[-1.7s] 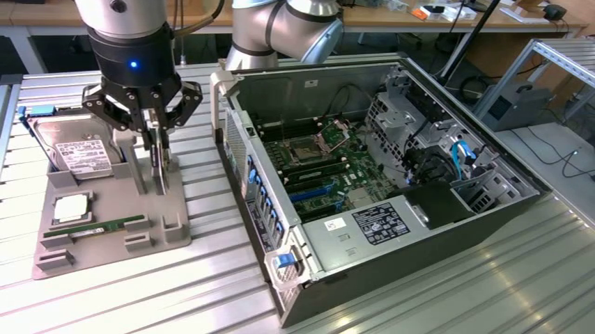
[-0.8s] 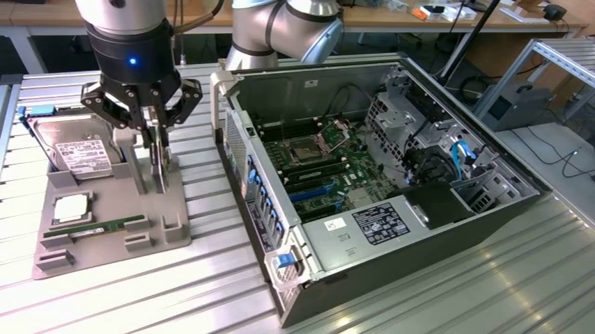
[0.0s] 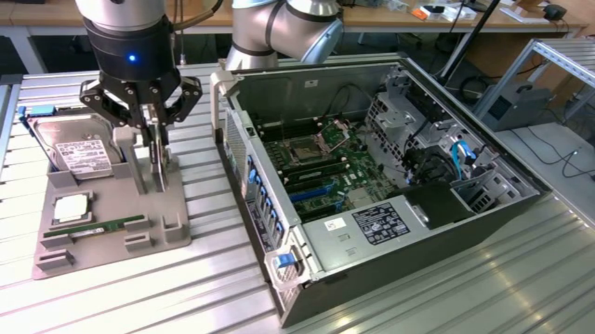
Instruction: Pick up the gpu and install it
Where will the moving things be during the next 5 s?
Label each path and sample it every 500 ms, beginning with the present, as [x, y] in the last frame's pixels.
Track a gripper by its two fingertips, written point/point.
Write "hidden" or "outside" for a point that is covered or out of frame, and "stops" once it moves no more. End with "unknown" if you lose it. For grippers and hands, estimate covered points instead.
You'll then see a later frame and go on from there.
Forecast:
graphics card: [157, 153] [157, 152] [157, 151] [156, 150] [156, 148] [156, 147] [155, 146] [155, 144] [155, 142] stops
gripper: [165, 140]/[152, 141] [165, 138]/[152, 140] [164, 137]/[151, 138] [164, 136]/[151, 137] [164, 134]/[151, 136] [164, 133]/[150, 134] [163, 132]/[150, 133] [163, 130]/[150, 131] stops

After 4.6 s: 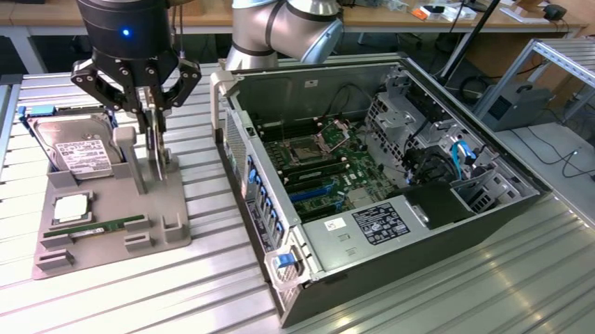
graphics card: [154, 140] [154, 139] [154, 138] [153, 136] [153, 135] [153, 133] [152, 132] [152, 130] [151, 128] stops
gripper: [162, 126]/[149, 128] [162, 125]/[149, 127] [162, 124]/[148, 126] [162, 123]/[148, 124] [161, 121]/[148, 123] [161, 120]/[147, 121] [161, 118]/[147, 119] [160, 116]/[146, 117] [160, 114]/[146, 115] stops

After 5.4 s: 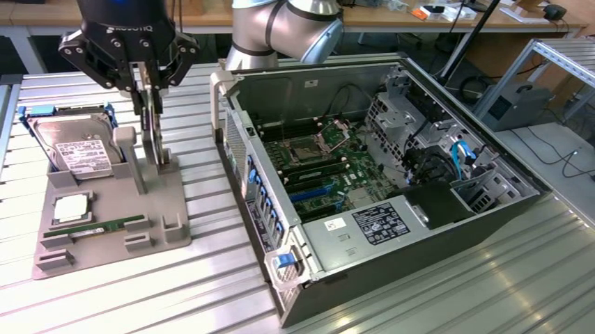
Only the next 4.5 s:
graphics card: [151, 123] [150, 121] [150, 120] [149, 118] [149, 116] [148, 114] [148, 112] [147, 110] stops
gripper: [159, 108]/[145, 109] [159, 106]/[144, 107] [158, 104]/[144, 105] [158, 103]/[143, 104] [158, 101]/[143, 102] [157, 98]/[142, 99] [156, 95]/[141, 96] [156, 92]/[141, 93] stops

